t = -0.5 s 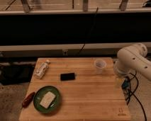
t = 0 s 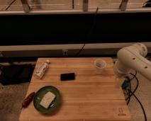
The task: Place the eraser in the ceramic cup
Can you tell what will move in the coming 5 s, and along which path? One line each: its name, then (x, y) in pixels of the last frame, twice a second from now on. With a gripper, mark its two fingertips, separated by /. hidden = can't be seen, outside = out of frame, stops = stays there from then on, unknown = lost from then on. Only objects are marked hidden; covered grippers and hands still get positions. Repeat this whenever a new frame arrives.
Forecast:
robot's right gripper: (116, 87)/(112, 70) (116, 87)/(112, 70) (116, 87)/(112, 70) (109, 84)/(105, 68) (103, 82)/(98, 66) (96, 79)/(90, 64) (90, 77)/(83, 64) (85, 77)/(78, 65) (82, 78)/(74, 66) (79, 79)/(71, 68) (78, 79)/(69, 69)

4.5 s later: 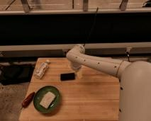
robot's right gripper: (79, 79)/(71, 68) (78, 79)/(69, 69) (76, 79)/(67, 70) (76, 80)/(66, 71) (76, 80)/(65, 72) (75, 80)/(64, 73) (75, 80)/(64, 73) (75, 80)/(64, 74) stops

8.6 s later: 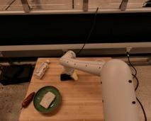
black eraser: (68, 77) (68, 77) (68, 77) (68, 77) (67, 77) (66, 77) (67, 78) (67, 78) (73, 72) (78, 65) (84, 59)
robot's right gripper: (74, 81)/(63, 75) (74, 81)/(63, 75) (74, 81)/(63, 75) (74, 81)/(63, 75) (74, 81)/(63, 75) (73, 81)/(62, 76) (71, 82)/(62, 77) (67, 79)/(66, 78) (70, 72)/(69, 72) (75, 65)/(74, 65) (83, 61)/(83, 60)

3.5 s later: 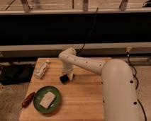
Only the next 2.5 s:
black eraser: (67, 78) (73, 72) (78, 65) (84, 59) (92, 57) (98, 57)
robot's right gripper: (67, 79)/(66, 78) (70, 72)/(69, 72) (75, 65)/(74, 65) (83, 61)/(83, 60) (92, 59)/(91, 59) (98, 59)/(97, 58)

